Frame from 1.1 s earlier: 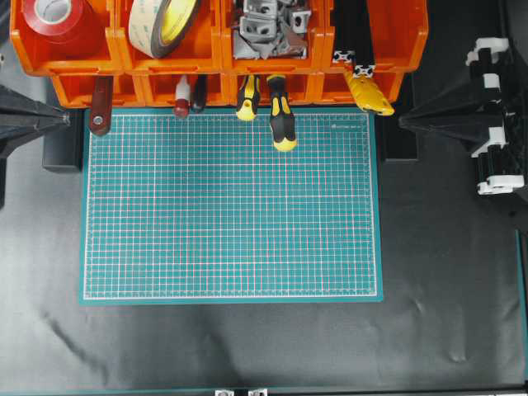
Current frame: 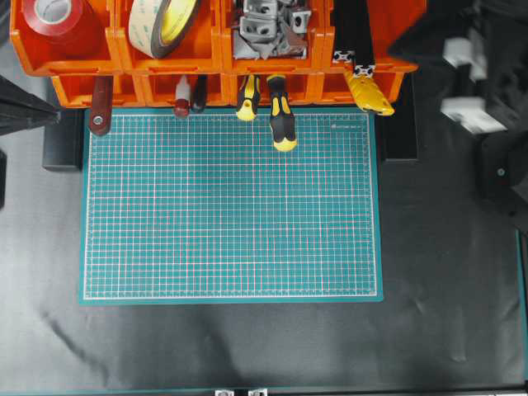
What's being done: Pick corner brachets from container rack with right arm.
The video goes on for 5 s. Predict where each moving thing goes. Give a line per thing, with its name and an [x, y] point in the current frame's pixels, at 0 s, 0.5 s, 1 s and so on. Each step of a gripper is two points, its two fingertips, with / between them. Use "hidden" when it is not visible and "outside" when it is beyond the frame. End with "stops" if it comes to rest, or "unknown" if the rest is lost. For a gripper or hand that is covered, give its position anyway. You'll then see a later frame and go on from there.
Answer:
metal corner bracket: [261, 7] [261, 7] [261, 7] [259, 7] [259, 8] [260, 8] [262, 5] [267, 3] [330, 79] hidden hidden
metal corner bracket: [258, 28] [258, 28] [258, 28] [257, 28] [256, 27] [257, 25] [262, 16] [262, 16] [319, 121] hidden hidden
metal corner bracket: [264, 17] [264, 17] [264, 17] [264, 17] hidden hidden [266, 10] [266, 9] [325, 102] hidden hidden
left gripper: [60, 114]/[60, 119] [59, 117]/[59, 122] [61, 118]/[61, 123] [63, 119]/[63, 124] [63, 120]/[63, 125] [63, 120]/[63, 125] [58, 117]/[58, 122] [56, 116]/[56, 121] [49, 115]/[49, 120] [37, 116]/[37, 121] [25, 118]/[25, 123]
right gripper: [389, 48]/[389, 53] [343, 1]/[331, 11] [291, 0]/[276, 28] [269, 0]/[250, 29] [264, 0]/[246, 31] [263, 0]/[246, 29] [265, 0]/[249, 24] [268, 0]/[253, 24] [318, 68]/[312, 123] [293, 159]/[297, 217] [242, 216]/[254, 265]

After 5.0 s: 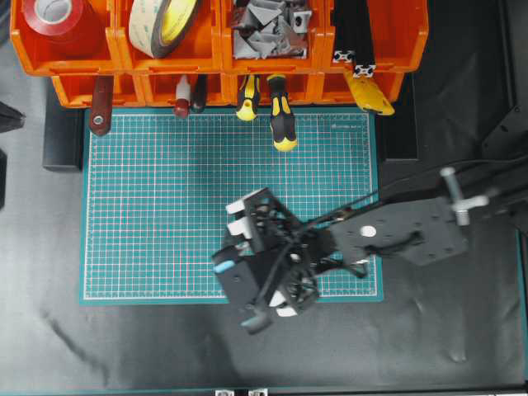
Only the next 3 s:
left gripper: [25, 118]/[25, 123] [25, 118]/[25, 123] [25, 118]/[25, 123] [15, 120]/[15, 125] [7, 122]/[7, 127] outside outside
right gripper: [243, 216]/[254, 266] [229, 198]/[242, 248] [227, 185]/[244, 257] [251, 200]/[266, 259] [285, 206]/[298, 254] [359, 171]/[372, 221] [432, 135]/[445, 189]

